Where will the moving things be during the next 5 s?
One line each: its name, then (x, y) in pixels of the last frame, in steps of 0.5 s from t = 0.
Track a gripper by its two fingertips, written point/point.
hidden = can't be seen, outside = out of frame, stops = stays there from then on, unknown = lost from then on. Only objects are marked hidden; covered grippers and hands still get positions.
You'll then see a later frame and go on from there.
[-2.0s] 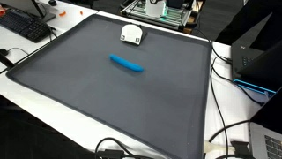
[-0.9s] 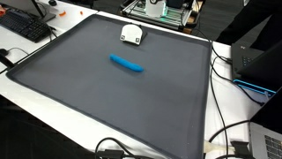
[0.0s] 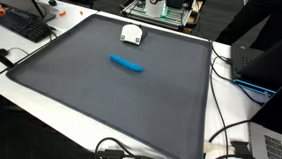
gripper: outside outside outside (142, 6)/(143, 13) (139, 17)/(138, 24) (137, 22)/(136, 30) (135, 26)/(133, 34) (134, 28)/(132, 36) (135, 30)/(132, 37) (134, 34)/(133, 37) (134, 36)/(133, 36)

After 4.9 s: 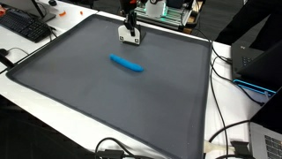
white dough scraper: (129, 34) (129, 34) (135, 22) (139, 14) (140, 13) (140, 21) (141, 31) (141, 32) (140, 43) (138, 51) (136, 59)
gripper: (134, 36)/(133, 36) (133, 35)/(133, 35) (139, 24)/(139, 25) (146, 12)/(146, 12) (145, 11)/(146, 12) (145, 18)/(146, 18) (144, 26)/(145, 26) (144, 26)/(145, 26) (142, 36)/(143, 37) (141, 48)/(142, 48) (138, 53)/(139, 53)

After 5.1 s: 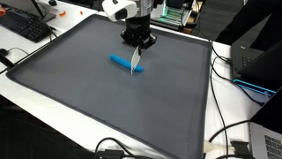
white dough scraper: (136, 60) (134, 64) (134, 66) (133, 68) (134, 67) (135, 66) (137, 66) (140, 65) (137, 62) (131, 59) (129, 59)
gripper: (138, 54)/(139, 54) (137, 58)/(138, 58) (136, 60)/(137, 60) (136, 62)/(137, 62) (136, 62)/(137, 62) (137, 61)/(138, 61) (140, 60)/(140, 60) (143, 59)/(144, 59) (141, 56)/(142, 56) (133, 53)/(134, 53) (131, 53)/(132, 53)

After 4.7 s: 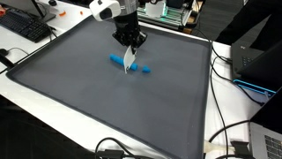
white dough scraper: (129, 59) (128, 59) (128, 60) (128, 61) (129, 63) (130, 63) (132, 63) (132, 62) (125, 57) (121, 55) (121, 56)
gripper: (132, 53)/(133, 53) (130, 53)/(131, 53) (130, 54)/(131, 54) (131, 55)/(132, 55) (131, 56)/(132, 57) (133, 57)/(134, 57) (135, 57)/(136, 57) (134, 56)/(135, 56) (128, 51)/(129, 52) (123, 50)/(124, 50) (124, 51)/(125, 51)

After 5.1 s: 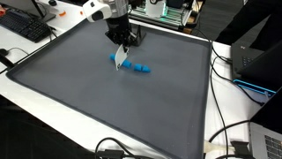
white dough scraper: (122, 57) (122, 57) (123, 58) (124, 59) (125, 59) (125, 59) (126, 59) (123, 57) (120, 55) (116, 53) (116, 53)
gripper: (124, 51)/(125, 51) (125, 52)/(126, 52) (126, 53)/(127, 53) (128, 54)/(128, 54) (129, 54)/(129, 54) (129, 54)/(129, 54) (130, 54)/(130, 54) (130, 54)/(131, 54) (125, 50)/(126, 50) (119, 48)/(120, 48) (119, 48)/(120, 49)

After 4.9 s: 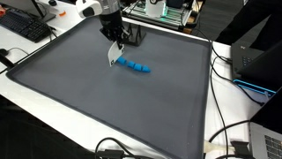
white dough scraper: (116, 53) (117, 54) (118, 56) (119, 56) (119, 56) (118, 51) (118, 41) (123, 34) (126, 34) (128, 33) (129, 33)
gripper: (119, 48)/(120, 48) (120, 49)/(121, 50) (121, 51)/(122, 51) (123, 51)/(124, 52) (123, 51)/(124, 51) (122, 46)/(123, 46) (123, 38)/(124, 39) (129, 33)/(130, 34) (132, 33)/(132, 34) stops

